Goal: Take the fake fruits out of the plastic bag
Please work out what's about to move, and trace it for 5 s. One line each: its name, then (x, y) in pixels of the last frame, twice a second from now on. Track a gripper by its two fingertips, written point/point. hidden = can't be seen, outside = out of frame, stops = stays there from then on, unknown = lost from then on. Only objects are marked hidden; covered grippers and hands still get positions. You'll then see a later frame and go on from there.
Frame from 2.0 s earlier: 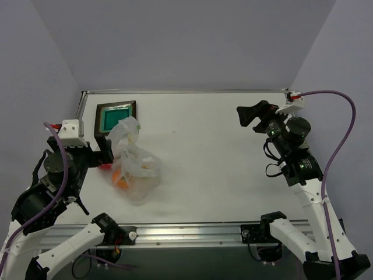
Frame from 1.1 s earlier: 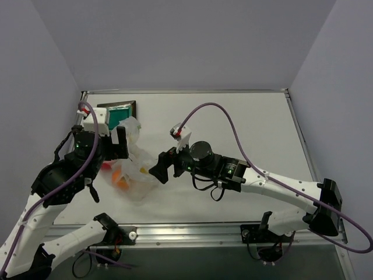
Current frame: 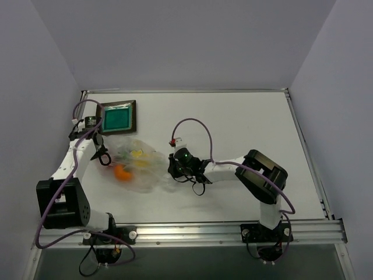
green fake lime: (124, 153) (132, 147) (132, 145) (132, 144) (131, 145) (131, 146) hidden hidden (125, 148) (121, 147) hidden
red fake fruit: (107, 159) (114, 153) (113, 150) (112, 147) (113, 146) hidden (117, 152) (115, 152) (111, 152) (111, 152) hidden
robot's left gripper: (96, 157)/(96, 157) (96, 151)/(116, 144) (91, 156)/(105, 151) (103, 161)/(119, 153) (108, 156)/(124, 147) (117, 156)/(117, 156) (115, 162)/(115, 162) (118, 170)/(118, 170) (130, 186)/(130, 186) (113, 170)/(130, 164) (117, 154)/(136, 152)
robot's right gripper: (169, 171)/(169, 171) (166, 178)/(166, 178) (159, 176)/(167, 171) (157, 160)/(171, 151) (134, 134)/(145, 127) (139, 140)/(147, 136) (135, 145)/(148, 131) (133, 136)/(133, 136) (134, 134)/(134, 134) (134, 138)/(134, 138) (130, 135)/(130, 135)

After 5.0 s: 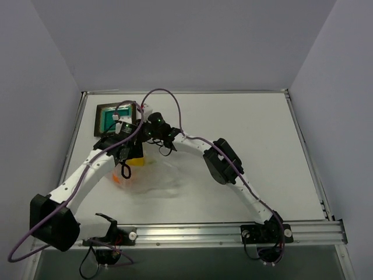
translucent plastic bag: (140, 163) (139, 163) (134, 162) (131, 164) (131, 168) (133, 169) stops
yellow fake pear: (136, 159) (135, 159) (134, 159) (133, 162) (132, 167) (136, 169) (139, 171) (142, 173) (145, 175) (146, 176) hidden
green fake lime: hidden (124, 150) (123, 150) (124, 151) (126, 154) (127, 156) (129, 158) hidden hidden hidden hidden
orange fake persimmon: (120, 177) (121, 176) (122, 176) (121, 177) (119, 181) (123, 184) (126, 187) (126, 187) (127, 188) (130, 187) (135, 187)
robot's left gripper: (118, 153)/(136, 152) (111, 145)/(111, 145) (106, 149)/(106, 149) (104, 150)/(104, 150) (100, 151)/(107, 146) (105, 148)/(105, 148) (135, 162)/(135, 162) (131, 163)/(145, 163) (129, 166)/(147, 166) (131, 169)/(144, 168) (132, 160)/(146, 158)
robot's right gripper: (130, 136)/(130, 136) (135, 133)/(150, 128) (125, 164)/(136, 156) (139, 182)/(139, 182) (138, 189)/(138, 189) (143, 191)/(143, 191) (147, 194)/(150, 191) (151, 188)/(157, 182) (152, 186)/(158, 181) (156, 183)/(163, 178) (164, 175)/(175, 167)

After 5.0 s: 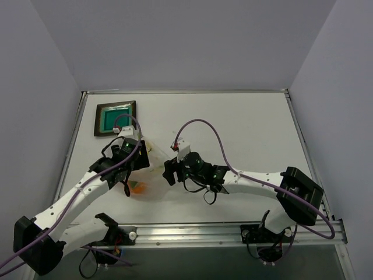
translucent plastic bag: (135, 169) (133, 169) (132, 169) (132, 170) (133, 170) (133, 170) (134, 170) (134, 170) (134, 170) (135, 177) (136, 182)
yellow fake pear: hidden (147, 132) (109, 98) (107, 115) (107, 120) stops
orange fake persimmon: (136, 187) (131, 188) (129, 189) (129, 189) (129, 190) (129, 190) (129, 190) (128, 189) (128, 189) (128, 190) (124, 192)
robot's left gripper: (131, 160)/(145, 159) (144, 139)/(158, 138) (98, 104)/(111, 96) (96, 113)/(107, 107) (99, 121)/(114, 114) (93, 111)/(108, 102) (129, 150)/(129, 150) (142, 166)/(142, 166) (129, 168)/(135, 167) (118, 182)/(131, 178) (117, 186)/(131, 181)
robot's right gripper: (164, 174)/(175, 167) (154, 186)/(163, 179) (152, 188)/(160, 181) (148, 185)/(156, 178) (144, 183)/(153, 175) (149, 178)/(150, 176) (153, 177)/(154, 177) (158, 174)/(158, 174) (152, 174)/(153, 173) (140, 192)/(149, 184) (137, 204)/(137, 204)

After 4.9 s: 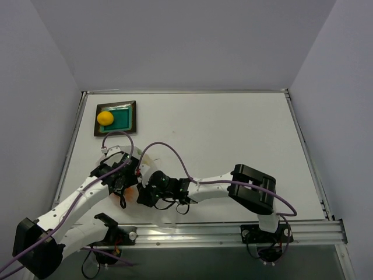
translucent plastic bag: (136, 183) (135, 178) (139, 193) (140, 194) (139, 188) (138, 183) (133, 175) (133, 173) (132, 172) stops
orange fake persimmon: (125, 192) (123, 192) (125, 197) (126, 199) (124, 199) (125, 197) (127, 193) (128, 192) (128, 190) (124, 186) (122, 184)
robot's left gripper: (116, 185)/(130, 181) (122, 176)/(134, 172) (121, 178)/(128, 175) (122, 181)/(130, 178) (126, 174)/(136, 171) (126, 168)/(140, 163) (132, 159)/(135, 159) (130, 165)/(135, 164) (126, 163)/(133, 160) (122, 158)/(137, 153) (122, 157)/(133, 153)
robot's right gripper: (137, 203)/(137, 203) (142, 189)/(142, 189) (137, 210)/(137, 210) (142, 212)/(142, 212) (146, 207)/(146, 207) (146, 204)/(146, 204) (147, 190)/(147, 190) (148, 184)/(151, 182) (146, 185)/(148, 183) (142, 194)/(152, 185) (144, 196)/(148, 191)

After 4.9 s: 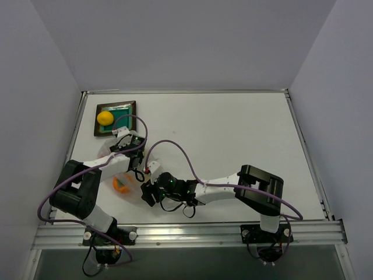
translucent plastic bag: (131, 170) (130, 167) (128, 165) (127, 164) (128, 160) (127, 158) (130, 163) (134, 168) (134, 167) stops
orange fake persimmon: (122, 184) (120, 181) (121, 182) (121, 183) (121, 177) (120, 174) (120, 174) (119, 176) (121, 179) (122, 182) (122, 185)
robot's left gripper: (121, 159)/(133, 154) (128, 151)/(129, 150) (129, 151)/(129, 151) (119, 156)/(132, 151) (121, 146)/(138, 140) (125, 142)/(133, 139) (126, 144)/(135, 141) (128, 150)/(138, 147) (130, 158)/(140, 155) (125, 164)/(141, 159) (130, 169)/(139, 167)
robot's right gripper: (142, 197)/(149, 190) (145, 194)/(147, 192) (146, 187)/(148, 186) (146, 186)/(148, 185) (146, 186)/(147, 185) (146, 186)/(148, 184) (145, 178)/(155, 171) (146, 152)/(159, 143) (152, 153)/(154, 151) (157, 155)/(157, 155) (157, 153)/(157, 153)

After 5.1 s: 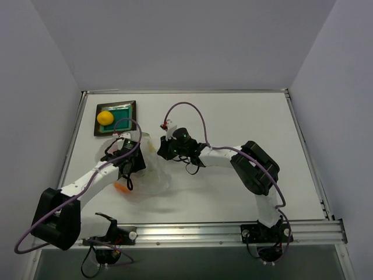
translucent plastic bag: (134, 164) (131, 170) (124, 180) (126, 183) (127, 183) (127, 183) (127, 183) (127, 182) (128, 180) (126, 173) (120, 172)
green fake lime: hidden (130, 129) (122, 97) hidden hidden (124, 114) (122, 115) (124, 114) (122, 114) (125, 113) (126, 113)
orange fake persimmon: (122, 185) (115, 187) (111, 186) (112, 186) (112, 186) (112, 186) (112, 186) (113, 186) (114, 186) (112, 183) (108, 177)
robot's left gripper: (131, 168)/(141, 165) (124, 145)/(135, 141) (118, 102)/(129, 97) (120, 108)/(129, 105) (117, 114)/(132, 111) (110, 97)/(129, 91) (105, 142)/(112, 139) (122, 175)/(125, 173) (118, 164)/(131, 158) (114, 157)/(130, 148) (113, 155)/(128, 146)
robot's right gripper: (157, 153)/(157, 153) (148, 173)/(148, 173) (151, 181)/(151, 181) (154, 175)/(154, 175) (155, 173)/(155, 173) (155, 166)/(155, 166) (151, 160)/(159, 155) (143, 166)/(156, 156) (136, 153)/(148, 144) (143, 146)/(143, 146) (140, 146)/(140, 146)

